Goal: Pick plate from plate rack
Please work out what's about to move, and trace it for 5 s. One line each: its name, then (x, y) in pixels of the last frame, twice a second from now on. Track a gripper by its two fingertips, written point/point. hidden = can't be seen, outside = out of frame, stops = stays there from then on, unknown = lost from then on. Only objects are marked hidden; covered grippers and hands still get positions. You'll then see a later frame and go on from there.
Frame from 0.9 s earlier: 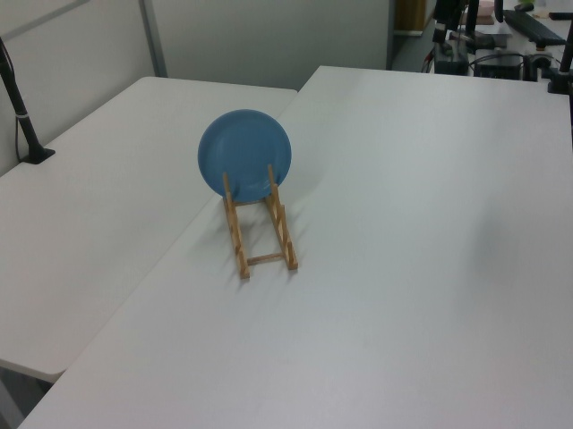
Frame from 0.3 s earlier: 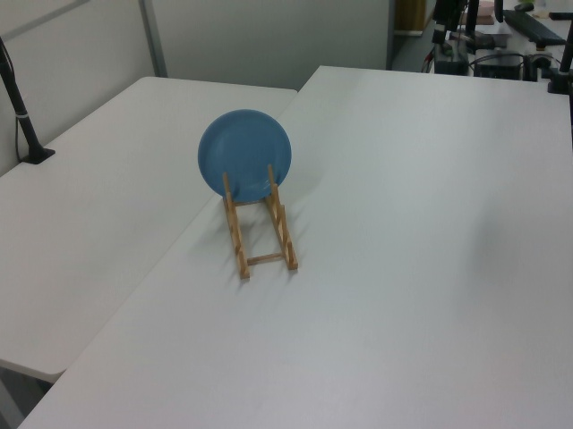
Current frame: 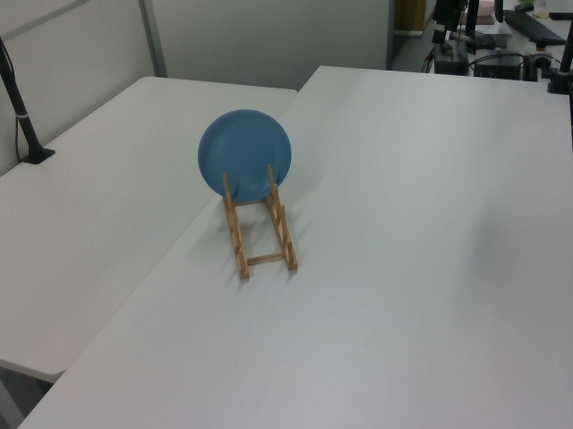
blue plate: (244, 156) (244, 156) (244, 156) (244, 156) (244, 156) (244, 156) (244, 156) (244, 156) (244, 152) (241, 116) (322, 106)
gripper: (450, 31)/(438, 43) (449, 33)/(437, 45) (436, 29)/(433, 43) (370, 23)/(362, 40) (316, 66)/(301, 88) (294, 88)/(276, 110) (287, 105)/(269, 127) (281, 117)/(271, 129) (275, 124)/(274, 126) (272, 90)/(271, 91) (339, 73)/(338, 74)

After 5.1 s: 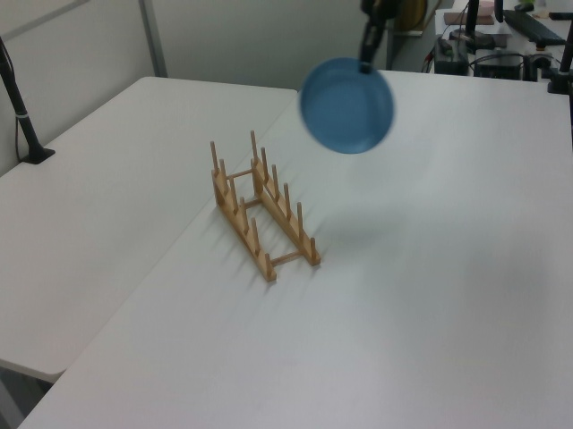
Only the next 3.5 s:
blue plate: (346, 105) (408, 128) (418, 171) (424, 190) (423, 196) stops
gripper: (363, 71)/(362, 73) (412, 98)/(413, 99) (422, 144)/(422, 145) (431, 167)/(431, 168) (425, 149)/(422, 157) (432, 85)/(418, 92) (443, 53)/(419, 59) (452, 42)/(433, 54)

